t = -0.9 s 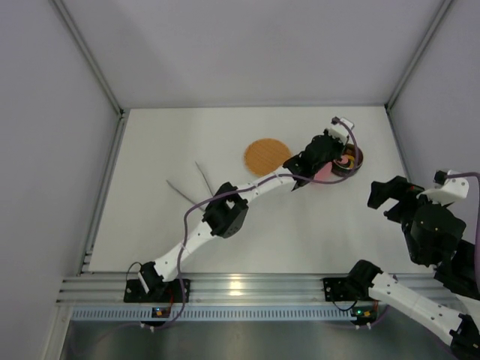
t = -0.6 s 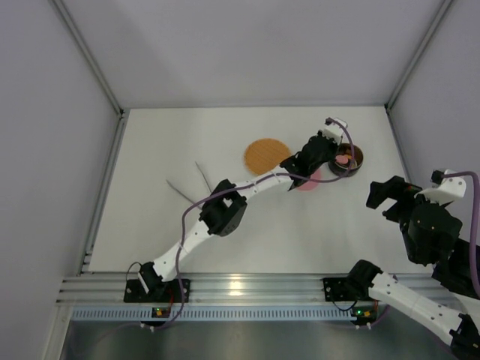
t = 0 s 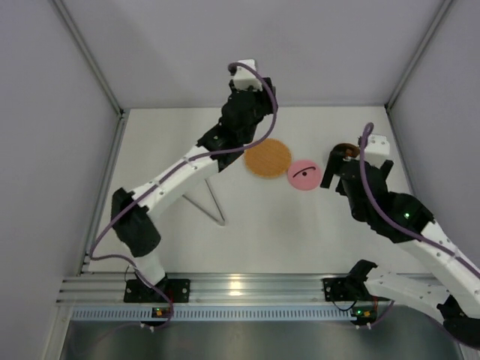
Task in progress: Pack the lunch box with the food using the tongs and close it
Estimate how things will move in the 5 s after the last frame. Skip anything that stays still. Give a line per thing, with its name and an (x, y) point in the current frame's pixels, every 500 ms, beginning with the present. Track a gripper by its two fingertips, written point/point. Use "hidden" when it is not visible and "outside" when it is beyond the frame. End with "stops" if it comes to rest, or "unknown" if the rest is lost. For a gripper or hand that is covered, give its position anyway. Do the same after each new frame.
pink round lid: (305, 175) (305, 175) (305, 175) (304, 170) (322, 164) (346, 158) (347, 153) (350, 141) (349, 143) (349, 147) (347, 150)
robot's left gripper: (255, 89)/(273, 88) (206, 123)/(225, 123) (185, 150)/(206, 152) (173, 170)/(194, 173) (169, 179)/(190, 183) stops
robot's right gripper: (330, 169)/(362, 174) (300, 166)/(318, 170) (296, 168)/(308, 172) (303, 169)/(303, 169) (322, 149)/(322, 149) (349, 158)/(349, 158) (348, 155)/(348, 155) (350, 143)/(350, 143) (348, 144)/(348, 144) (349, 149)/(349, 149) (347, 151)/(347, 151)

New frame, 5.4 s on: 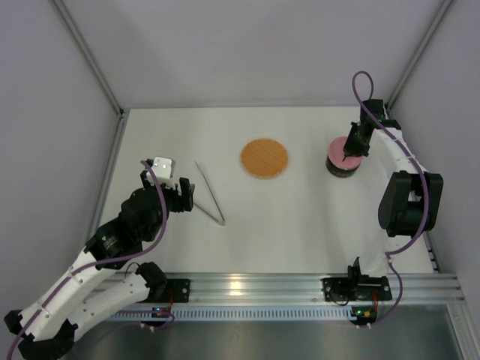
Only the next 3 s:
pink round lid: (346, 153) (346, 156) (346, 157) (346, 157) (325, 155) (299, 153) (299, 153)
round metal lunch box: (343, 160) (343, 161) (343, 161) (343, 161) (323, 160) (298, 158) (298, 158)
robot's right gripper: (347, 155)/(347, 155) (347, 158)/(347, 158) (346, 158)/(346, 158) (345, 158)/(345, 158) (322, 160)/(322, 160) (298, 158)/(299, 158) (295, 156)/(303, 157)

